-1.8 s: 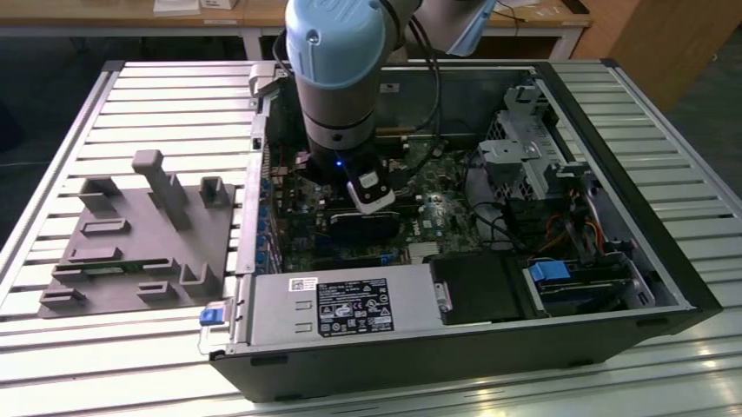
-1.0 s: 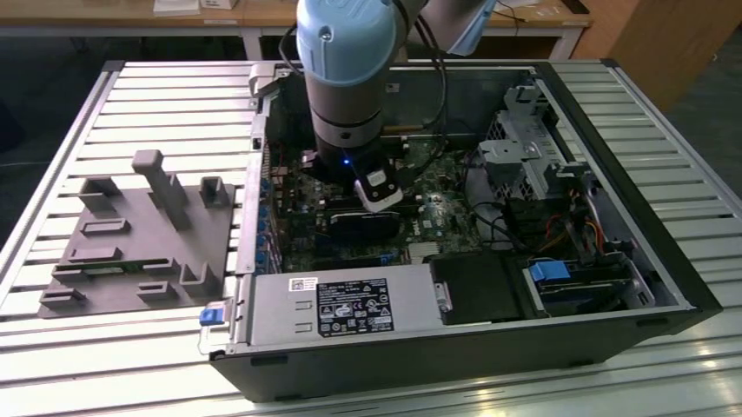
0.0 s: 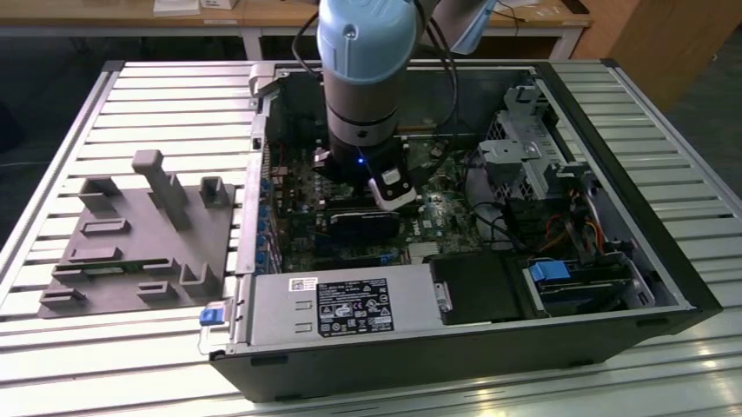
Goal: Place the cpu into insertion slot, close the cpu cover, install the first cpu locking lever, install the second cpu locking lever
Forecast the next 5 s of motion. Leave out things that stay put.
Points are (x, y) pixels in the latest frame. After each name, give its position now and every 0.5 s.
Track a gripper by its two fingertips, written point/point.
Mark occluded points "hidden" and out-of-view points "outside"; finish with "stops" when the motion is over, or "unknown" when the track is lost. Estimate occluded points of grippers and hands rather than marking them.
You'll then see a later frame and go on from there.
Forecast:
gripper: (361, 190)/(360, 190) (361, 191)/(361, 191) (362, 191)/(361, 191) (361, 190)/(361, 190) (361, 184)/(360, 184) (360, 180)/(360, 180) (363, 177)/(363, 177) (372, 176)/(371, 176) (377, 175)/(377, 175) stops

